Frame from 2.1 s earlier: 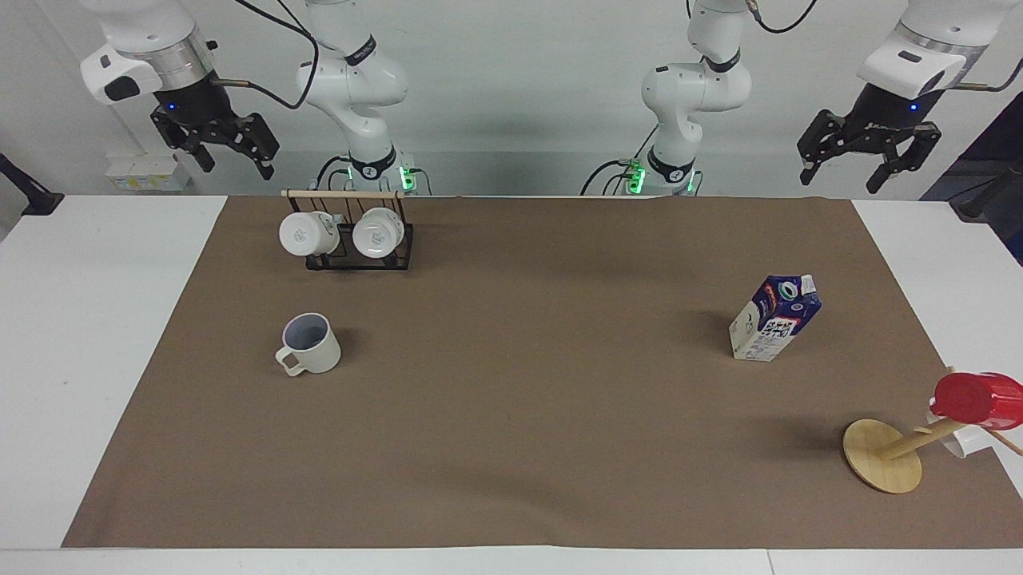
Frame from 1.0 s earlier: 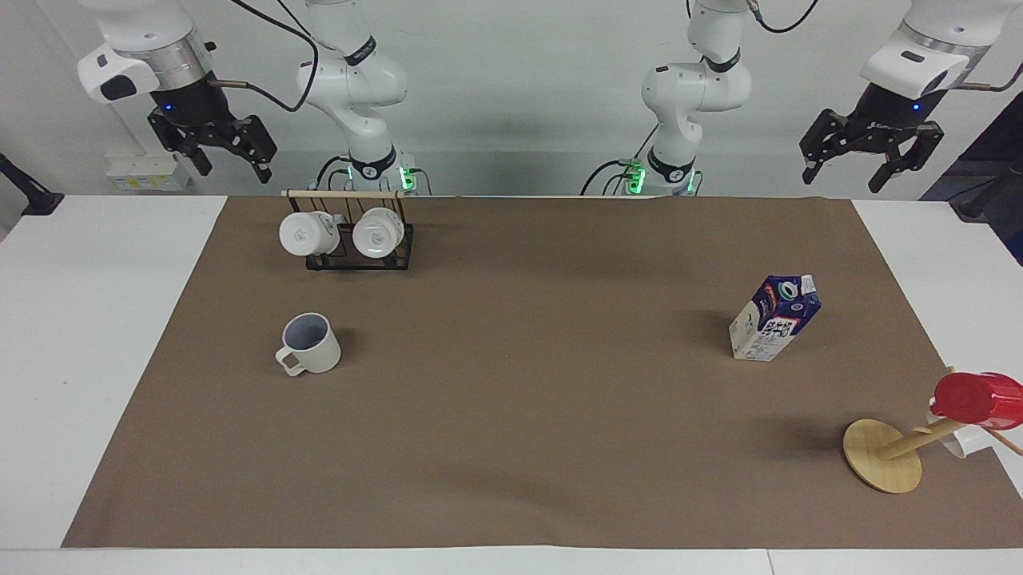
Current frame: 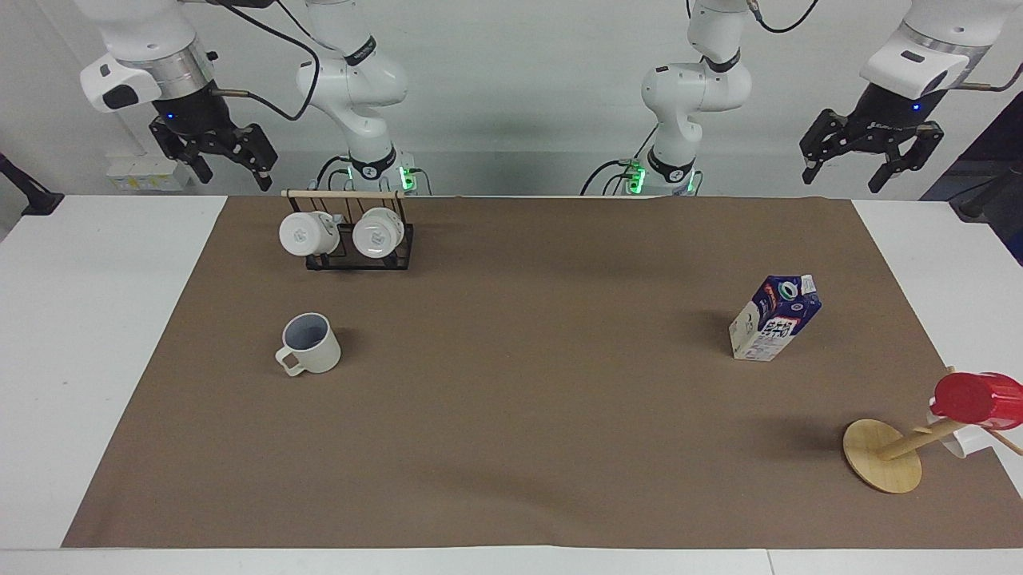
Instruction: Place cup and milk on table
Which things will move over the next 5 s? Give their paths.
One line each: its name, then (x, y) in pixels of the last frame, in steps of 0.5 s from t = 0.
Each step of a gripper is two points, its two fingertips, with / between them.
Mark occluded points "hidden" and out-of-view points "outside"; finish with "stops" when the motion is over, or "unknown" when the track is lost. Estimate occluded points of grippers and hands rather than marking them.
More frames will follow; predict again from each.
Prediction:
white mug with dark interior: (310, 343) (310, 343) (310, 343) (310, 343) (310, 343) (309, 345) (309, 346) (328, 339) (396, 322) (456, 307) (496, 306)
left gripper: (206, 182)/(265, 190) (220, 220)/(277, 230) (256, 288)/(309, 299) (292, 331)/(338, 342) (300, 338)/(342, 348) (307, 341)/(337, 350) (313, 343)/(329, 351) (336, 337)/(349, 347) (405, 320)/(416, 330) (467, 304)/(478, 315) (508, 301)/(519, 313)

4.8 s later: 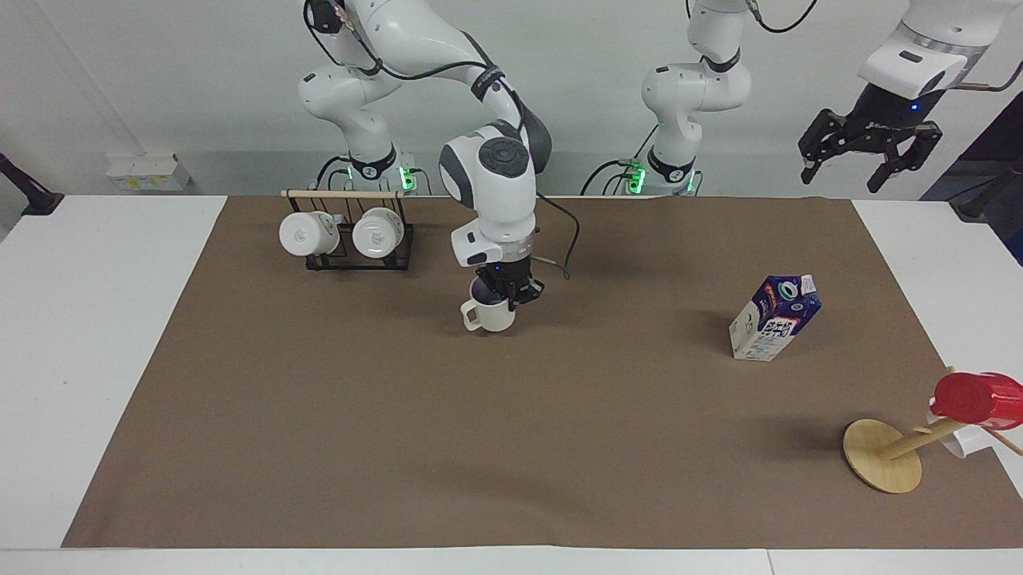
white mug with dark interior: (489, 305) (507, 308) stops
left gripper: (502, 300)/(513, 311) (519, 303)/(529, 315) (519, 304)/(531, 315) (514, 310)/(537, 319) (500, 306)/(548, 319) (429, 278)/(482, 290) (362, 269)/(418, 279) (293, 257)/(349, 266) (250, 230)/(307, 238) (233, 194)/(292, 201) (216, 172)/(277, 177)
right gripper: (806, 184)/(873, 192) (804, 184)/(871, 192) (804, 184)/(871, 192) (804, 184)/(870, 192) (802, 184)/(869, 192) (801, 182)/(868, 192) (798, 180)/(864, 189) (803, 183)/(868, 192) (803, 227)/(865, 234) (785, 272)/(842, 279) (773, 292)/(827, 299)

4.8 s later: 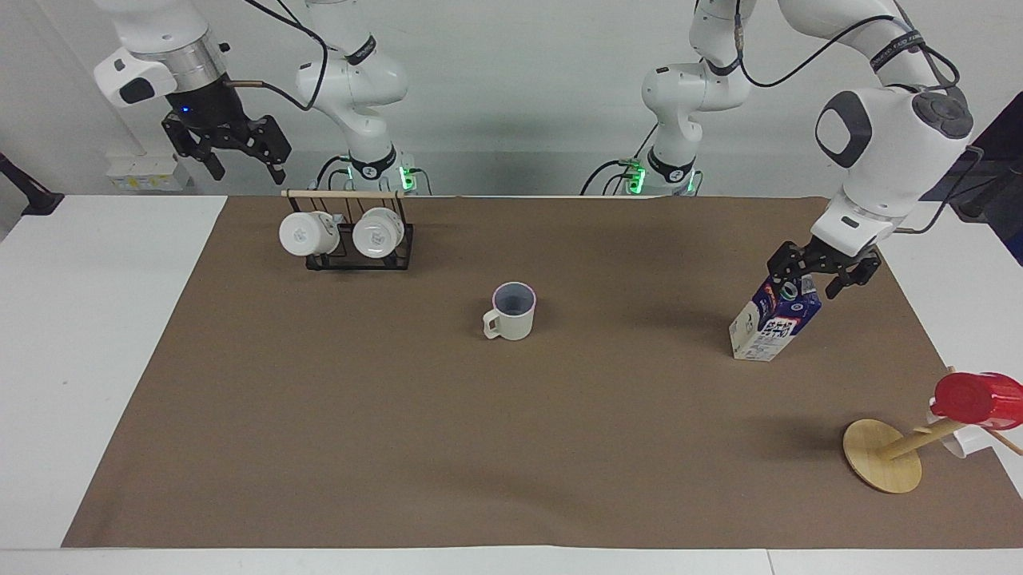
blue and white milk carton: (775, 318) (775, 318) (776, 319) (747, 316) (680, 309) (609, 310) (579, 311) stops
left gripper: (219, 179)/(280, 184) (211, 160)/(273, 166) stops
right gripper: (775, 289)/(830, 297) (770, 297)/(823, 303) (775, 297)/(820, 301) (745, 290)/(787, 294) (675, 280)/(716, 283) (600, 280)/(639, 282) (566, 283)/(608, 285) (573, 278)/(621, 280) (633, 260)/(687, 260) (748, 219)/(810, 221) (809, 194)/(873, 197)

